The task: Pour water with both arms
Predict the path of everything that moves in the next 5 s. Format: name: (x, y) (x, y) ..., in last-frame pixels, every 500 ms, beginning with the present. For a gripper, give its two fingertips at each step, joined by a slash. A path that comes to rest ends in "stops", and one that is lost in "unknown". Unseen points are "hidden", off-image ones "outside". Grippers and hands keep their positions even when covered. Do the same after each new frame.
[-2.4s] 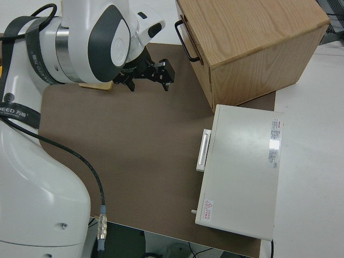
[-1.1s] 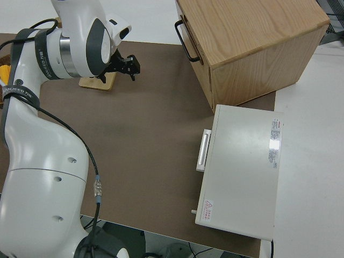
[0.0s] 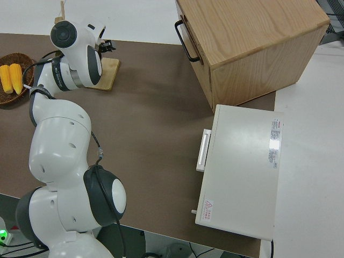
pink mug: hidden hidden hidden hidden (138, 59) (124, 76) (107, 96) (74, 106) (47, 113) (43, 115) (39, 118)
black robot gripper: (94, 53)/(114, 49) (99, 49)/(107, 47) (111, 49)/(115, 49) (127, 52)/(130, 52) (142, 55)/(146, 55) (130, 75)/(134, 75) (113, 96)/(117, 97) (81, 108)/(84, 109) (53, 117)/(56, 119) (47, 121)/(50, 122) (42, 125)/(44, 126)

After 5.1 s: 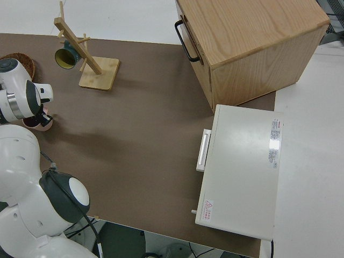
black robot gripper: (41, 125)/(44, 126) (32, 122)/(47, 127) (36, 112)/(57, 119) (46, 98)/(69, 107) (55, 85)/(81, 94) (81, 84)/(109, 91) (112, 87)/(143, 92) (141, 90)/(175, 92) (136, 88)/(170, 90) (132, 87)/(165, 88) (131, 87)/(165, 88)

